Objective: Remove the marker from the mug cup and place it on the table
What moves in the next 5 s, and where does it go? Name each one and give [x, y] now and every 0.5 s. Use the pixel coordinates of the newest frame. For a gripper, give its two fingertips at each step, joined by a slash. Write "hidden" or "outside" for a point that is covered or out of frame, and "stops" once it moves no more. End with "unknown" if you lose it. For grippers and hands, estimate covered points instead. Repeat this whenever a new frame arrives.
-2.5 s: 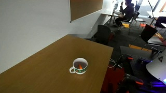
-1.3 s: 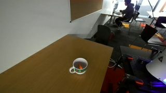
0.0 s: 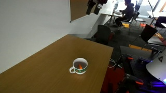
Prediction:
gripper: [87, 14]/[95, 14] [83, 20]/[91, 20] [81, 21]/[90, 21] [78, 26]/[90, 28] [78, 32]/[91, 34] [78, 43]/[90, 44] [79, 47]/[90, 48] [80, 49]/[91, 50] [79, 56]/[90, 56] [74, 58]/[84, 61] [74, 59]/[84, 61]

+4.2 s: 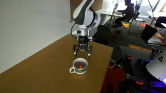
orange marker: [80, 67] [80, 67] [80, 67] [80, 67] [80, 67] [80, 67] [80, 67] [80, 67] [81, 67] [81, 65] [81, 59]
gripper: [77, 57]/[87, 59] [74, 59]/[84, 61] [74, 59]/[84, 61] [75, 58]/[85, 60] [76, 59]/[84, 59] [77, 61]/[83, 61] [79, 64]/[84, 64] [78, 67]/[84, 66] [79, 67]/[82, 67] [79, 65]/[81, 65] [80, 60]/[82, 60]

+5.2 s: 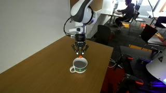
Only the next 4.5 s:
orange marker: [80, 57] [74, 47] [73, 43] [75, 47] [74, 48] [74, 49] [74, 52] stops
gripper: [79, 57]/[81, 57] [73, 48]/[75, 49] [72, 42]/[74, 43] [74, 46]/[75, 47] [74, 48]/[74, 49] [74, 49]/[74, 50] [73, 51]/[74, 52] [72, 50]/[74, 53] [71, 46]/[74, 51] [73, 42]/[77, 47]

